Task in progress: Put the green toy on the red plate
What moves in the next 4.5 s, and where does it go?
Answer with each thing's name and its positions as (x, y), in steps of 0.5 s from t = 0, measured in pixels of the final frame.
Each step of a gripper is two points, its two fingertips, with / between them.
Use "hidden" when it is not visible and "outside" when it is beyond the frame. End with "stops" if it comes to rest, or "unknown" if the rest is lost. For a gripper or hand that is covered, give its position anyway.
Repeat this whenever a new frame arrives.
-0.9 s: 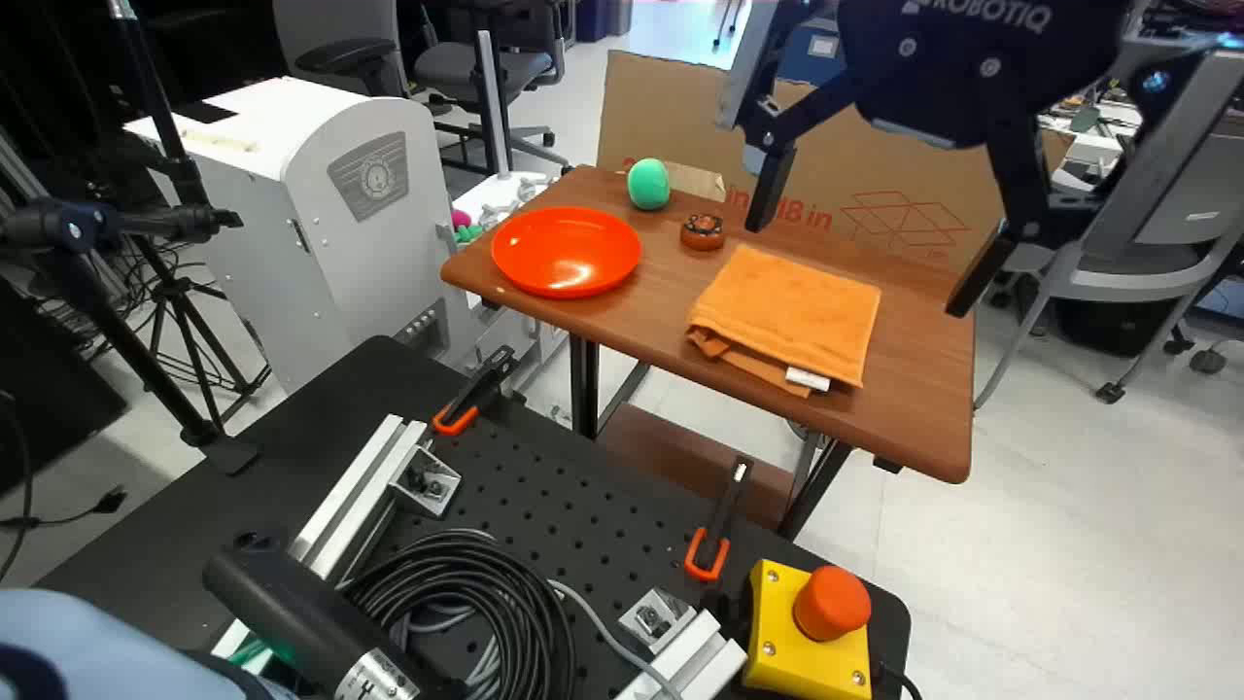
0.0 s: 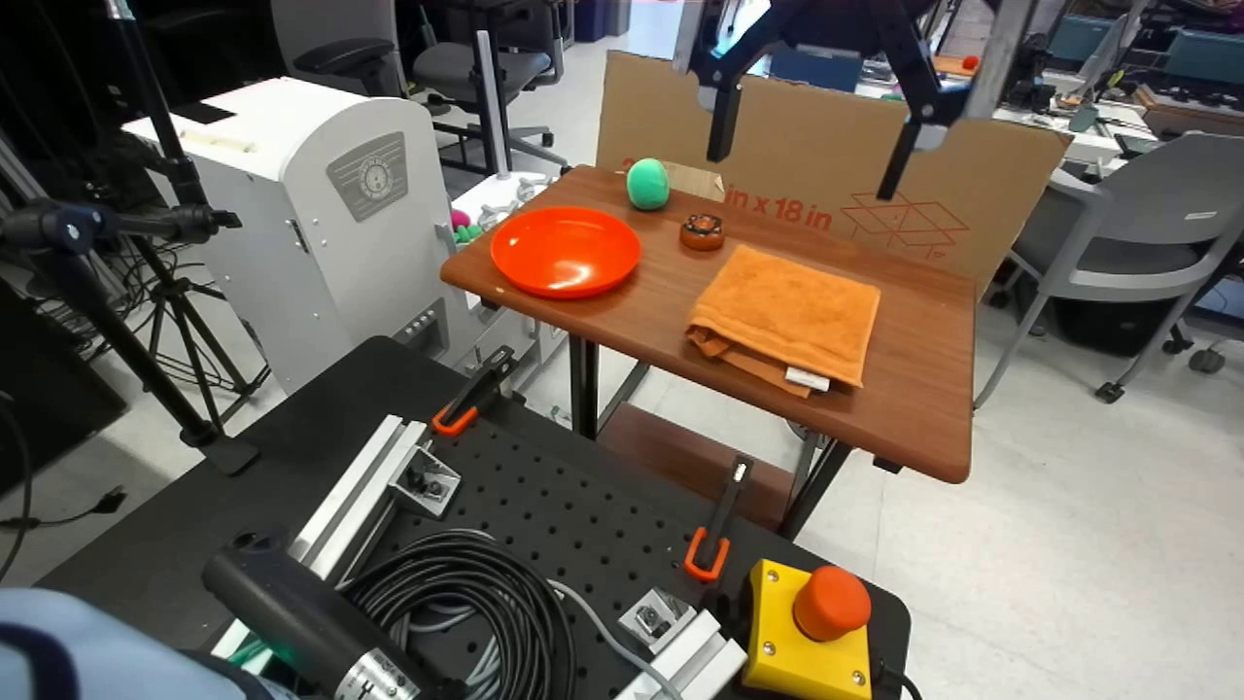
green toy ball: (647, 185) (647, 185) (647, 185) (647, 185) (647, 185) (642, 183) (629, 189) (611, 208) (594, 227) (585, 237)
robot gripper: (715, 159)/(882, 198) (678, 104)/(783, 130) (644, 120)/(720, 140) (633, 133)/(696, 152) (628, 159)/(676, 175) (627, 171)/(656, 182) (618, 176)/(641, 183) (593, 193)/(629, 198) (567, 211)/(617, 214) (554, 220)/(610, 222)

